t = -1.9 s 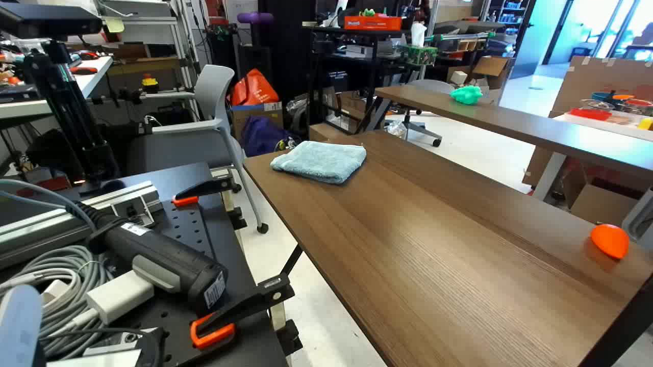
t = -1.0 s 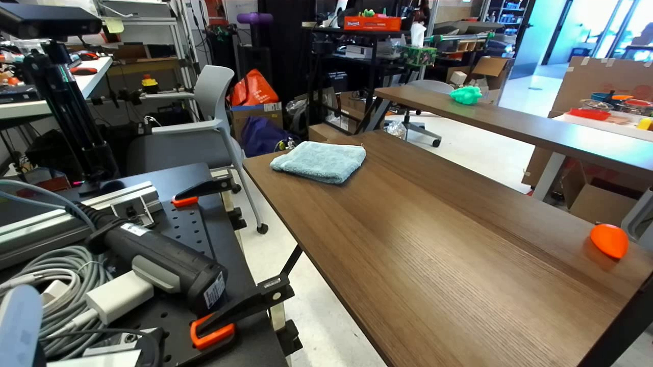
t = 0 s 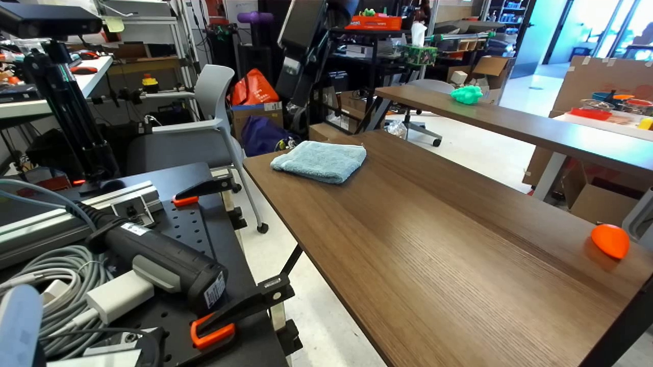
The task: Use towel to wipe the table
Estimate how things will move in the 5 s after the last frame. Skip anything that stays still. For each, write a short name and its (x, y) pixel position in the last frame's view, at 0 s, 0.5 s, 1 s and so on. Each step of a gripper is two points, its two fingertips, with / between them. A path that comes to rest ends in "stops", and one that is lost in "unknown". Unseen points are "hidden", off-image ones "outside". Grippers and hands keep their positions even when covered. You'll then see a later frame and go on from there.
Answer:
light blue towel: (319, 161) (319, 161) (319, 161) (319, 161) (319, 161) (319, 161) (324, 160) (335, 162) (374, 179) (394, 184) (402, 174)
gripper: (286, 95)/(298, 105) (272, 126)/(289, 127) (292, 146)/(305, 128) (307, 138)/(316, 117) (314, 142)/(324, 120) (333, 157)/(346, 139) (333, 166)/(349, 152) (342, 168)/(358, 154) (390, 199)/(412, 184) (401, 208)/(422, 191) (404, 188)/(428, 171)

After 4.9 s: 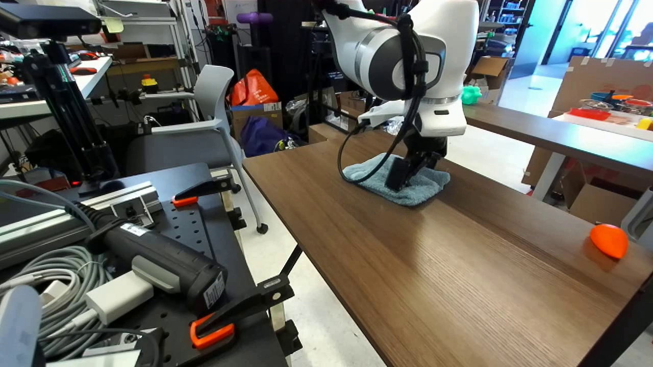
light blue towel: (397, 178) (415, 163) (414, 160) (411, 158) (408, 162) (405, 167) (402, 171) (403, 171) (402, 172) (374, 172) (325, 173)
gripper: (403, 198)/(426, 180) (417, 177)/(445, 162) (420, 173)/(451, 162) (410, 173)/(440, 164) (408, 175)/(433, 163) (412, 184)/(433, 167) (389, 176)/(411, 160) (383, 184)/(404, 167) (385, 190)/(408, 174) (360, 195)/(377, 179) (309, 196)/(319, 179)

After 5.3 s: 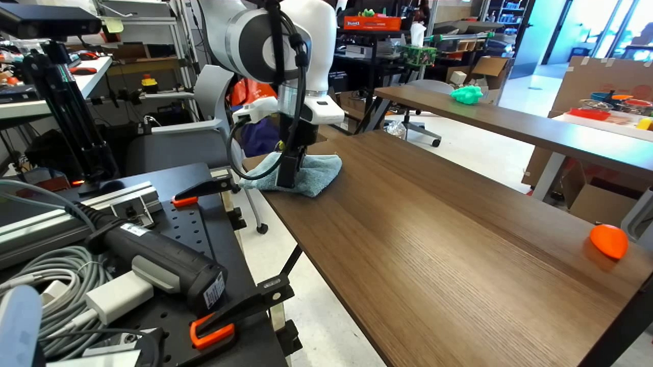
light blue towel: (292, 173) (310, 161) (313, 159) (313, 159) (314, 159) (315, 159) (346, 164) (367, 167) (375, 169) stops
gripper: (288, 198)/(296, 179) (324, 159)/(337, 143) (357, 157)/(377, 143) (352, 131)/(372, 119) (330, 158)/(350, 148) (330, 170)/(349, 155) (357, 164)/(378, 148) (397, 168)/(422, 151) (387, 151)/(410, 133) (372, 146)/(396, 132) (364, 162)/(388, 148)

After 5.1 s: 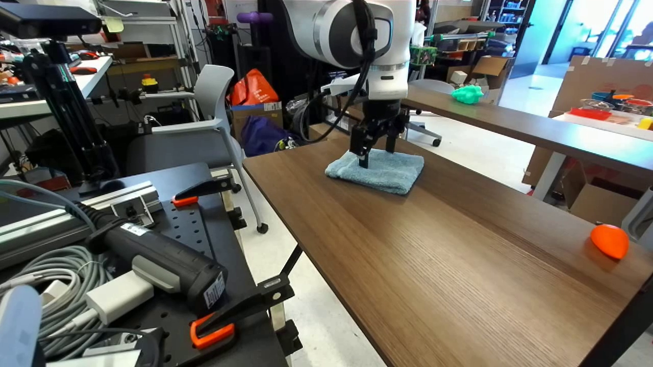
light blue towel: (375, 169) (383, 176) (380, 174) (407, 183) (444, 204) (471, 226) (458, 230) (462, 240) (493, 283) (499, 293) (461, 282)
gripper: (365, 166)/(389, 152) (371, 179)/(396, 166) (368, 172)/(395, 163) (381, 187)/(413, 183) (435, 219)/(477, 215) (449, 238)/(487, 227) (436, 244)/(471, 230) (435, 247)/(470, 234) (470, 304)/(510, 286) (472, 318)/(506, 285) (437, 307)/(454, 266)

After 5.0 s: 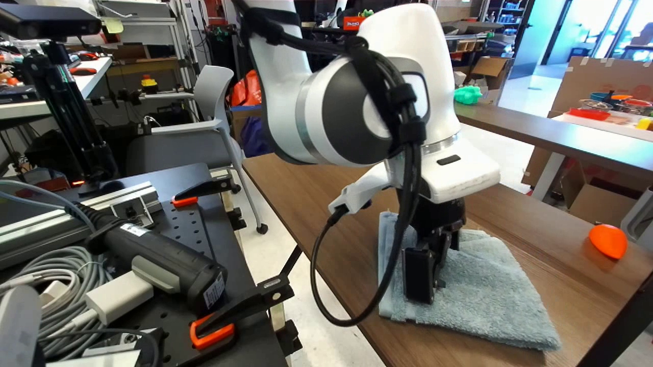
light blue towel: (461, 282) (399, 243) (369, 228) (366, 223) (363, 216) (340, 195) (333, 178) (343, 167) (354, 155) (400, 184) (451, 218)
gripper: (437, 307)/(454, 266) (387, 264)/(399, 235) (350, 237)/(362, 218) (352, 234)/(363, 216) (355, 223)/(370, 210) (329, 198)/(344, 191) (310, 183)/(322, 172) (300, 169)/(314, 155) (339, 166)/(358, 151) (396, 187)/(422, 172) (445, 229)/(478, 212)

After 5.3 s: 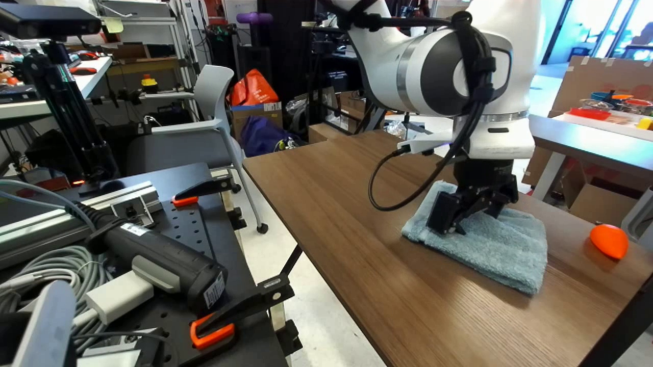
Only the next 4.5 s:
light blue towel: (479, 236) (475, 252) (471, 268) (468, 257) (462, 249) (452, 249) (450, 250) (488, 283) (522, 311) (503, 320)
gripper: (453, 249)/(488, 233) (458, 278)/(490, 262) (445, 273)/(472, 257) (436, 257)/(466, 243) (439, 266)/(473, 244) (424, 265)/(452, 238) (425, 265)/(453, 238) (447, 292)/(476, 261) (499, 350)/(529, 307) (477, 347)/(484, 291)

